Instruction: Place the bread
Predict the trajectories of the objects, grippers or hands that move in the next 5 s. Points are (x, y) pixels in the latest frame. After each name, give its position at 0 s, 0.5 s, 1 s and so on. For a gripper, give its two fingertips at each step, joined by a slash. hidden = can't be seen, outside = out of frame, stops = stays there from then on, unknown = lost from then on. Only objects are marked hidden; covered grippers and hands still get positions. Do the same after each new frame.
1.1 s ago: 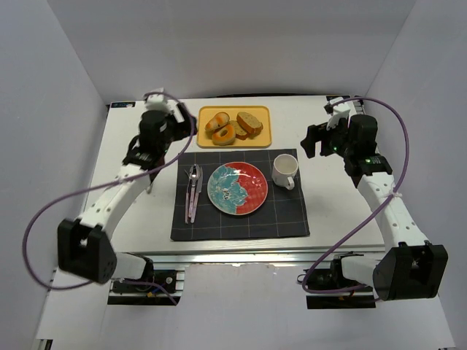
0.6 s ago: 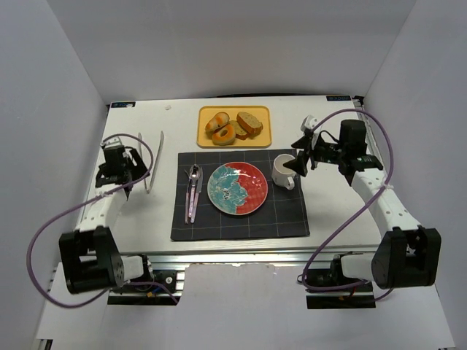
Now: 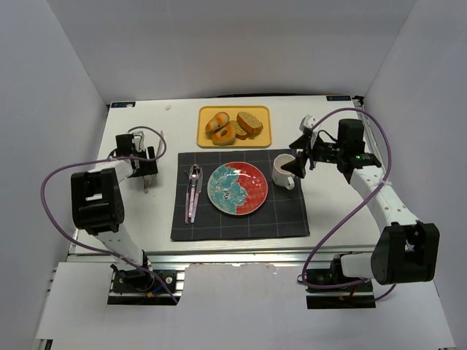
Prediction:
metal tongs: (149, 160) (148, 155) (164, 142) (203, 123) (212, 124) (210, 127) (209, 128) (206, 130) (204, 130) (205, 180) (215, 192)
croissant bread roll: (217, 122) (217, 122) (217, 122) (217, 122) (217, 122) (217, 122) (217, 122) (217, 120) (219, 119) (227, 165) (234, 176)
robot's left gripper: (137, 174)/(155, 171) (146, 166)/(150, 166) (169, 145)/(176, 144) (198, 126)/(208, 126) (203, 131)/(214, 132) (201, 132)/(212, 133) (201, 134)/(211, 135) (204, 136)/(209, 136) (200, 136)/(205, 136) (203, 188)/(207, 188) (210, 199)/(216, 200)
robot's right gripper: (281, 166)/(289, 146) (280, 166)/(289, 147) (281, 166)/(290, 146) (285, 164)/(294, 144) (286, 163)/(296, 144) (286, 164)/(296, 145) (286, 165)/(295, 146) (286, 164)/(296, 145) (289, 163)/(299, 144) stops

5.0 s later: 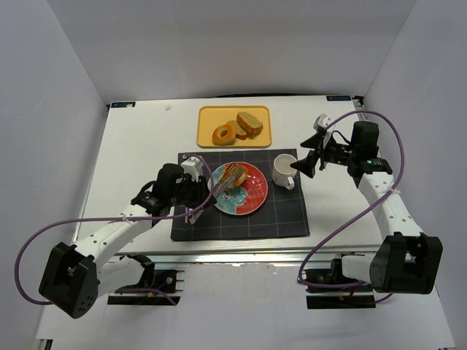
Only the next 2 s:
metal tongs: (215, 192) (207, 182) (191, 170) (173, 172) (154, 173)
robot's left gripper: (210, 199)/(216, 200) (208, 199)/(215, 201) (173, 166)/(176, 166) (153, 183)/(161, 182) (139, 171)/(160, 167)
robot's right gripper: (290, 164)/(300, 145) (290, 164)/(300, 145) (290, 164)/(300, 145) (292, 165)/(302, 146) (300, 150)/(318, 140)

